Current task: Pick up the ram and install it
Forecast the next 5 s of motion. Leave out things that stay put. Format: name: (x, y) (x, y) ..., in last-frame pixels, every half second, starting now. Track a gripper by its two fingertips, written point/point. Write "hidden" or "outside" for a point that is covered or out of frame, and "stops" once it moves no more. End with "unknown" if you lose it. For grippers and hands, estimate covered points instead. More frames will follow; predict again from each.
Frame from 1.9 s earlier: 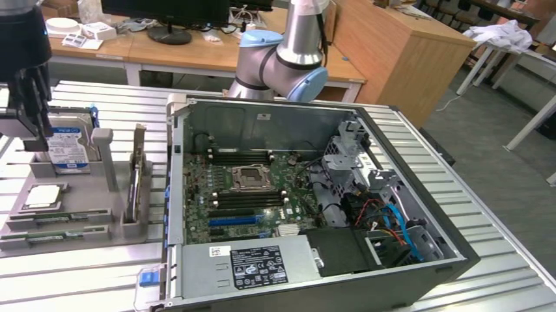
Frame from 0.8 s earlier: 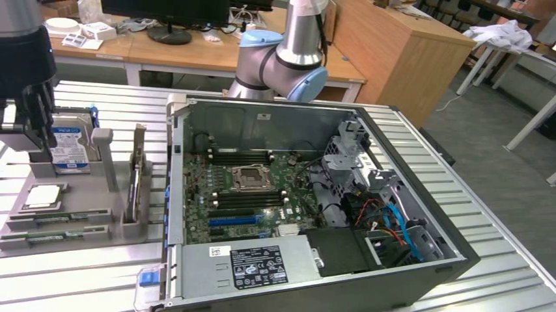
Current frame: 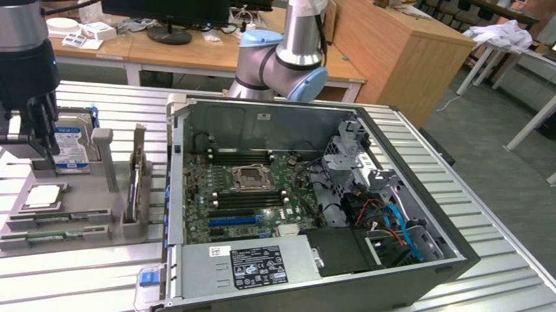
gripper: (51, 154)/(47, 167) (53, 159)/(49, 171) (54, 163)/(50, 176) (56, 167)/(52, 180) (57, 172)/(54, 184) (59, 176)/(55, 188) (59, 177)/(55, 189) (56, 184)/(52, 198) (52, 192)/(48, 206) (52, 193)/(48, 207) (54, 196)/(50, 210)

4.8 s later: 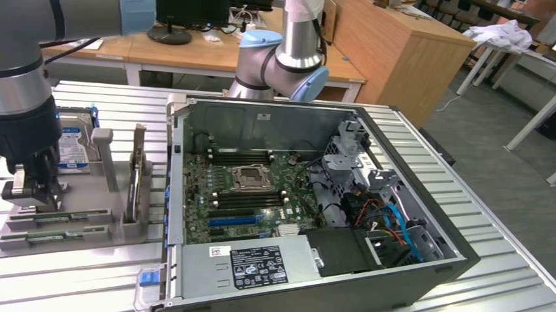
gripper: (53, 195)/(49, 209) (55, 199)/(51, 213) (56, 203)/(52, 217) (57, 205)/(53, 219) (56, 207)/(52, 222) (56, 208)/(52, 222) (57, 211)/(54, 226) (59, 215)/(55, 229) (60, 218)/(57, 232) (62, 222)/(58, 236) (63, 223)/(59, 237)

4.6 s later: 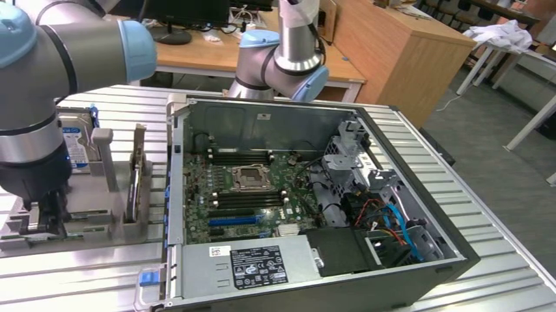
gripper: (62, 222)/(59, 236) (64, 223)/(61, 237) (71, 223)/(68, 237) (72, 223)/(69, 237) (72, 223)/(69, 237) (72, 223)/(69, 236) stops

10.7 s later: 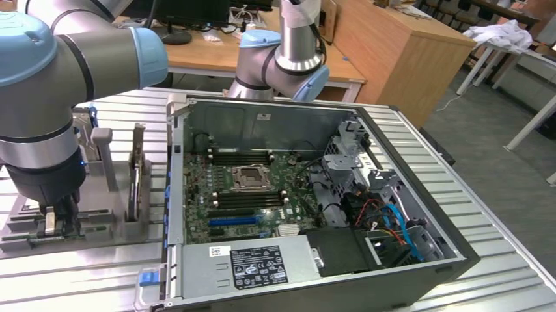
green RAM stick: (56, 236) (56, 236) (56, 235) (55, 234) (54, 232) (52, 228) (50, 223) (47, 218) (45, 213) (43, 207) (41, 200)
gripper: (72, 231)/(72, 232) (72, 232)/(72, 232) (72, 231)/(72, 232) (72, 231)/(72, 232) (71, 227)/(70, 228) (69, 223)/(69, 224) (67, 218)/(67, 219) (65, 213)/(65, 214) (63, 209)/(63, 210) (61, 203)/(61, 204) (59, 197)/(58, 198)

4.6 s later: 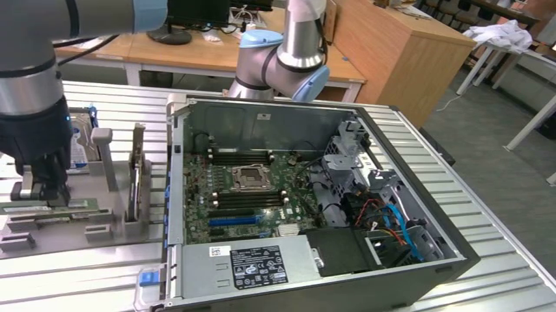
green RAM stick: (43, 205) (40, 199) (38, 192) (36, 185) (33, 178) (30, 171) (27, 163) (23, 155) (21, 147) (18, 140) (18, 135)
gripper: (61, 202)/(60, 203) (58, 196)/(58, 197) (56, 189)/(55, 190) (53, 182)/(52, 183) (50, 175)/(49, 175) (47, 167)/(46, 168) (44, 159)/(43, 160) (40, 151)/(40, 152) (37, 143)/(36, 144) (34, 136)/(34, 137) (32, 131)/(32, 132)

